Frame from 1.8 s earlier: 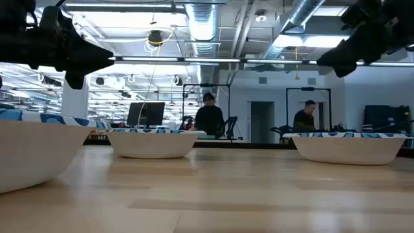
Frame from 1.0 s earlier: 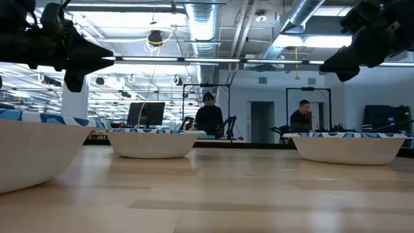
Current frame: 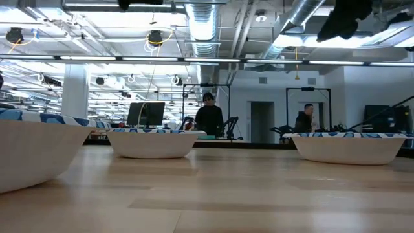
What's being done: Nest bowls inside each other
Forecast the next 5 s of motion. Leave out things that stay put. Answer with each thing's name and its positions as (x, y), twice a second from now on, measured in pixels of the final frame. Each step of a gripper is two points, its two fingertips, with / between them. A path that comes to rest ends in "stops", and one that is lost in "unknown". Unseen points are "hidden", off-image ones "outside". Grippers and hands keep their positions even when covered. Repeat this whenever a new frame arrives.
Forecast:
robot's left gripper: (165, 3)/outside (188, 7)/(190, 3) (187, 9)/(189, 5) (186, 12)/(188, 8) (185, 17)/(185, 14) (183, 27)/(184, 24) (200, 39)/(201, 36) (202, 34)/(202, 31) stops
robot's right gripper: (320, 39)/(318, 44) (321, 65)/(318, 67) (336, 90)/(333, 90) (336, 98)/(337, 98) (315, 109)/(318, 109) (318, 119)/(319, 118) (320, 120)/(323, 119) (313, 121)/(318, 121) (317, 138)/(320, 136) (310, 138)/(315, 136) (312, 140)/(315, 138)

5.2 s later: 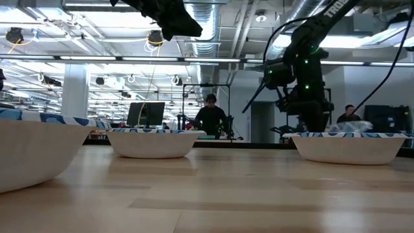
paper bowl with blue pattern: (348, 148) (348, 148) (348, 148) (348, 148) (347, 149) (337, 148) (335, 148) (331, 148) stops
paper bowl with blue pattern: (338, 137) (342, 138) (329, 133) (325, 118) (340, 114) (337, 99) (328, 108) (329, 120) (331, 144) stops
robot's left gripper: (201, 35)/(202, 31) (200, 36)/(201, 33) (200, 36)/(201, 33) (198, 34)/(199, 31) (196, 21)/(197, 16) outside outside outside outside outside outside
robot's right gripper: (315, 144)/(317, 143) (314, 142)/(314, 141) (305, 122)/(305, 122) (302, 106)/(302, 106) (317, 97)/(317, 97) (306, 68)/(306, 68) (292, 91)/(293, 91) (305, 102)/(306, 102) (300, 108)/(303, 106) (334, 79)/(330, 75) outside

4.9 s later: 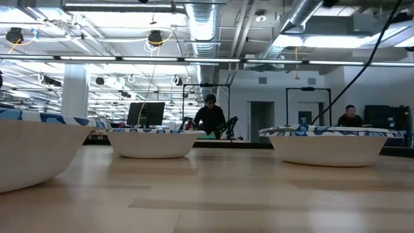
paper bowl with blue pattern: (153, 143) (153, 143) (153, 143) (153, 143) (153, 143) (153, 143) (153, 143) (153, 143) (153, 143) (157, 140) (163, 143)
robot's left gripper: outside outside (165, 22)/(163, 14) (178, 54)/(175, 46) (189, 48)/(187, 40) (185, 74)/(184, 67) (188, 103)/(187, 98) (180, 121)/(181, 116) (169, 128)/(171, 124) (165, 146)/(167, 142) (184, 124)/(187, 118)
robot's right gripper: (325, 2)/(328, 8) outside outside outside outside outside outside outside outside outside outside

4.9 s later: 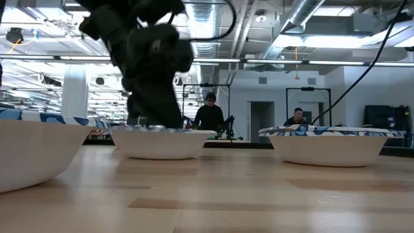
robot's left gripper: (177, 131)/(180, 126) (176, 129)/(179, 124) (180, 120)/(183, 114) (180, 120)/(181, 114) (176, 118)/(177, 111) (170, 145)/(171, 141) (173, 138)/(175, 135) (170, 137)/(171, 137) (174, 128)/(174, 127) (187, 113)/(189, 110) (176, 122)/(178, 121)

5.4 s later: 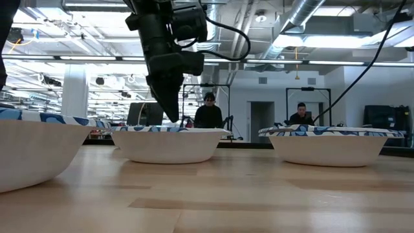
paper bowl with blue pattern: (168, 144) (168, 144) (168, 144) (169, 144) (178, 139) (216, 112) (268, 68) (325, 67) (328, 89) (318, 106) (317, 109)
robot's left gripper: (175, 122)/(175, 121) (174, 127)/(172, 126) (171, 132)/(169, 131) (175, 136)/(173, 134) (175, 147)/(175, 147) (218, 101)/(218, 101) (246, 76)/(246, 76) (295, 82)/(295, 82) (294, 100)/(294, 100) (286, 110)/(286, 110) (286, 110)/(286, 110)
robot's right gripper: outside outside outside/(282, 1) outside/(281, 2) outside/(283, 4) outside outside outside outside (380, 8)/(377, 18) (376, 10)/(374, 19)

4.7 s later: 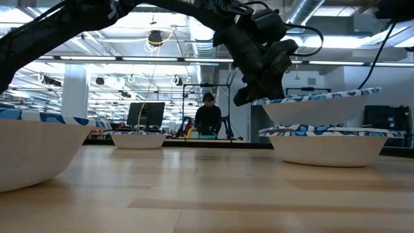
paper bowl with blue pattern: (331, 148) (331, 148) (340, 149) stops
paper bowl with blue pattern: (331, 144) (331, 144) (340, 145) stops
paper bowl with blue pattern: (316, 109) (317, 109) (330, 120) (339, 128) (340, 130) (340, 135) (340, 141) stops
robot's left gripper: (286, 110)/(286, 110) (285, 112)/(285, 112) (291, 136)/(291, 136) (290, 131)/(293, 129) (288, 132)/(295, 126) (289, 108)/(296, 102) (281, 66)/(285, 56) outside outside (223, 4)/outside (215, 17)/(219, 14)
robot's right gripper: (379, 8)/(377, 17) (372, 13)/(370, 21) (370, 11)/(369, 20) (371, 11)/(370, 20) (371, 11)/(370, 20) (371, 11)/(370, 20) (371, 9)/(370, 19) outside outside (346, 6)/(346, 12) (344, 14)/(345, 19)

